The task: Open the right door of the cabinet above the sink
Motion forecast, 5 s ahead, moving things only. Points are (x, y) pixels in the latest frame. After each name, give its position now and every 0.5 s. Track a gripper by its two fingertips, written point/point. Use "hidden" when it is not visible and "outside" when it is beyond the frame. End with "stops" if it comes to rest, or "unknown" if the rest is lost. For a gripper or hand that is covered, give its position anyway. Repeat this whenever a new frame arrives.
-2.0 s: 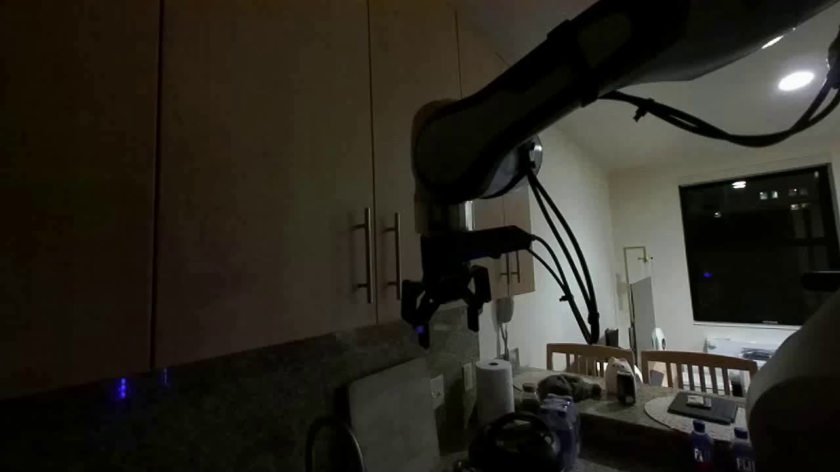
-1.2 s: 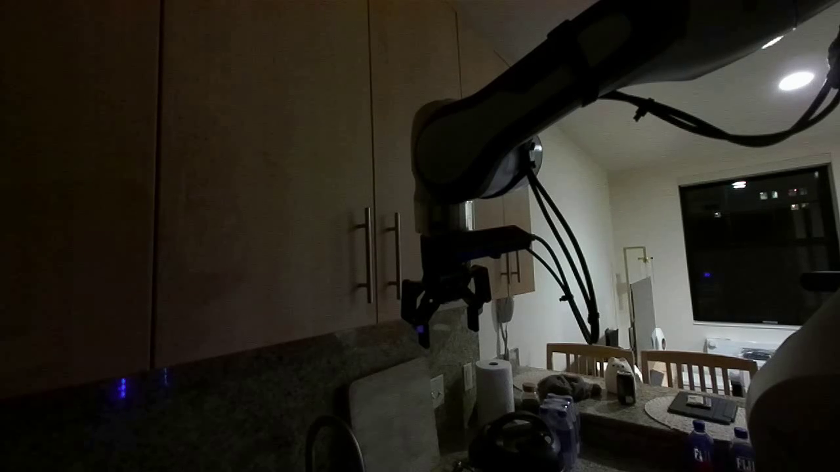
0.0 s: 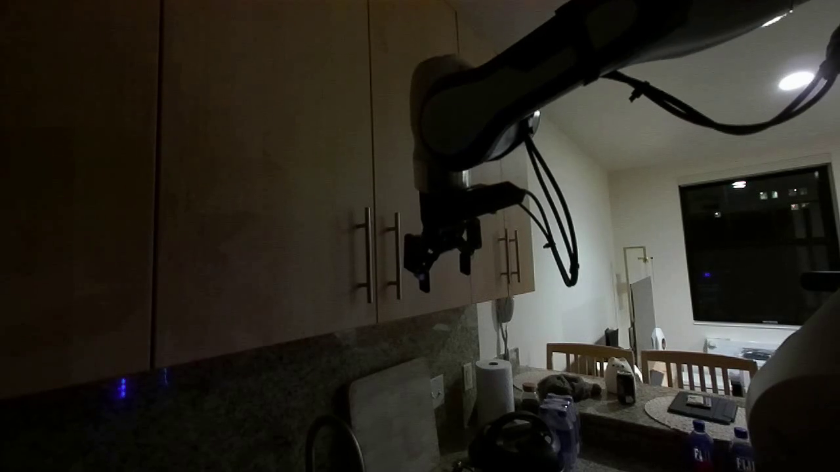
gripper: (465, 274)/(427, 290) (453, 227)/(426, 242) (426, 212)/(406, 224) (421, 210)/(391, 221) (429, 223)/(394, 231) (432, 233)/(395, 235) (435, 227)/(398, 231) (428, 232)/(392, 236) (431, 239)/(396, 244) (432, 245)/(397, 251) (433, 246)/(398, 251)

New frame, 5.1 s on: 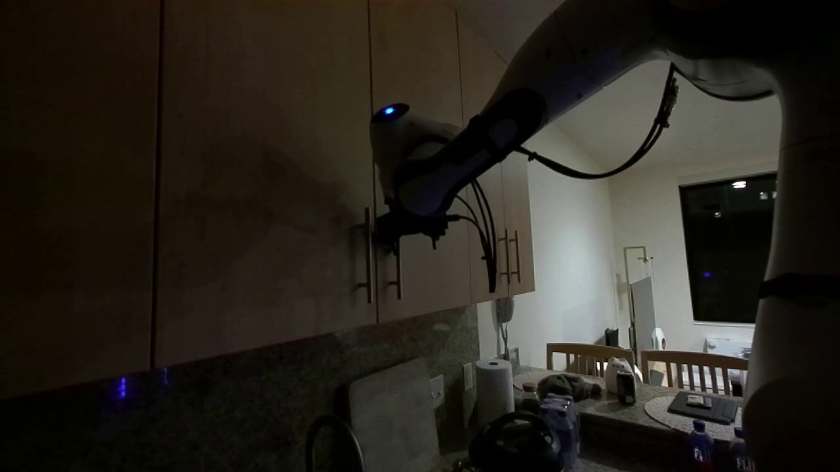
wooden cabinet door: (417, 157) (421, 157) (425, 157) (430, 157) (435, 157) (442, 157) (449, 157) (459, 157) (470, 157) (481, 157) (493, 157)
gripper: (433, 246)/(398, 251) (439, 248)/(403, 251) (448, 248)/(411, 250) (457, 247)/(420, 249) (468, 245)/(432, 249) (479, 245)/(444, 249) (489, 244)/(456, 248) (498, 242)/(469, 248) (514, 242)/(489, 247) (531, 242)/(508, 246) (549, 241)/(527, 245)

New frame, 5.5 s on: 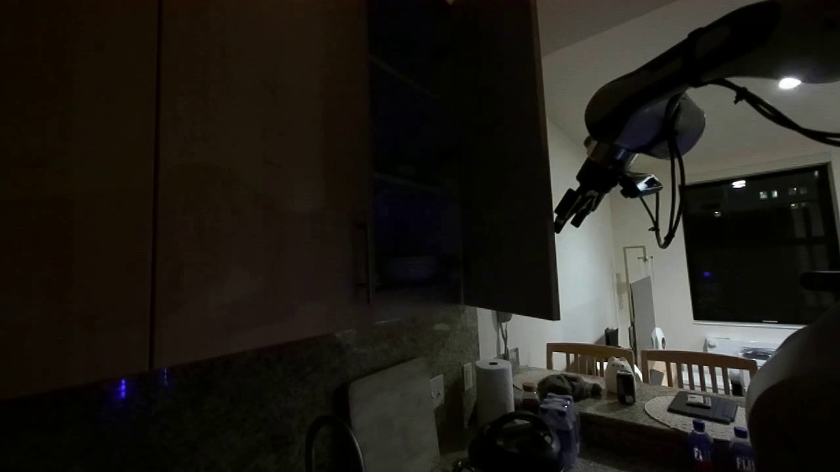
gripper: (574, 226)/(556, 232) (592, 211)/(575, 217) (591, 210)/(580, 217) (608, 198)/(596, 204) (566, 175)/(539, 183) (503, 171)/(461, 175) (465, 180)/(422, 187) (488, 185)/(448, 196) (493, 189)/(455, 203) (488, 192)/(450, 206) (498, 193)/(461, 206)

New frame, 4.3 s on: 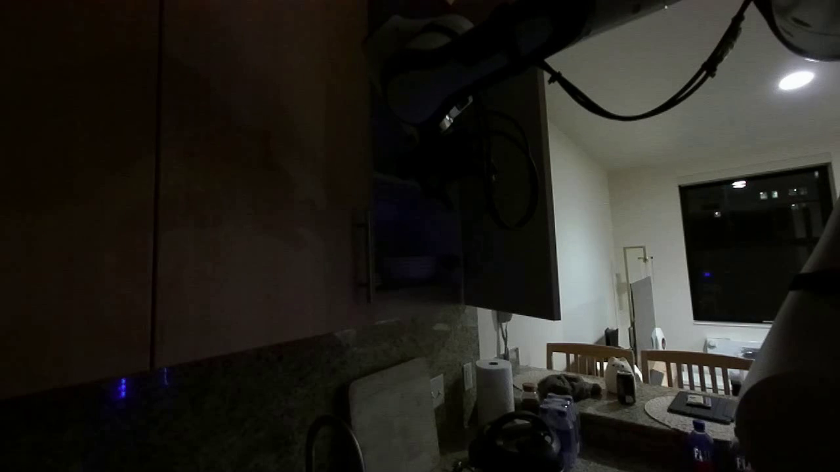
wooden cabinet door: (505, 157) (505, 157) (505, 157) (505, 157) (505, 157) (510, 157) (516, 157) (521, 156) (525, 156) stops
gripper: (492, 192)/(454, 206) (491, 193)/(453, 205) (508, 192)/(470, 205) (516, 192)/(480, 204) (522, 188)/(486, 200) (526, 188)/(490, 199) (539, 189)/(504, 200) (560, 192)/(525, 203) (576, 191)/(542, 202) (583, 192)/(551, 201) (584, 201)/(554, 206)

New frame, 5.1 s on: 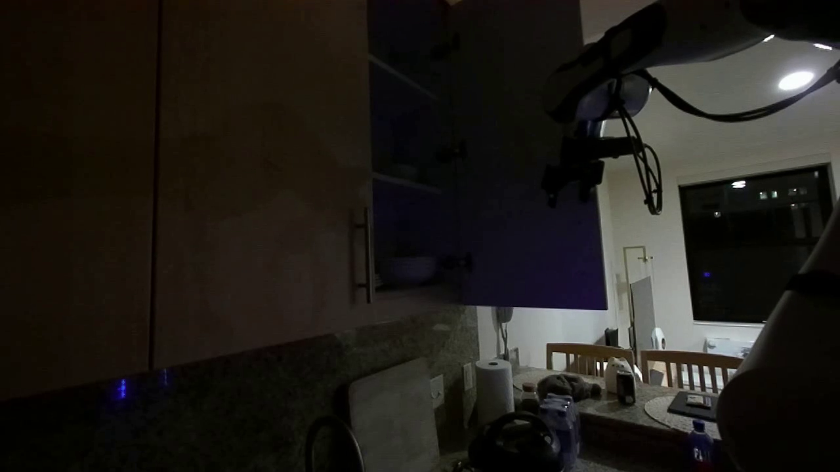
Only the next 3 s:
gripper: (583, 201)/(553, 206) (568, 195)/(539, 201) (542, 203)/(514, 213) (519, 224)/(489, 235) (491, 262)/(459, 270) (487, 277)/(449, 281) (495, 277)/(456, 280)

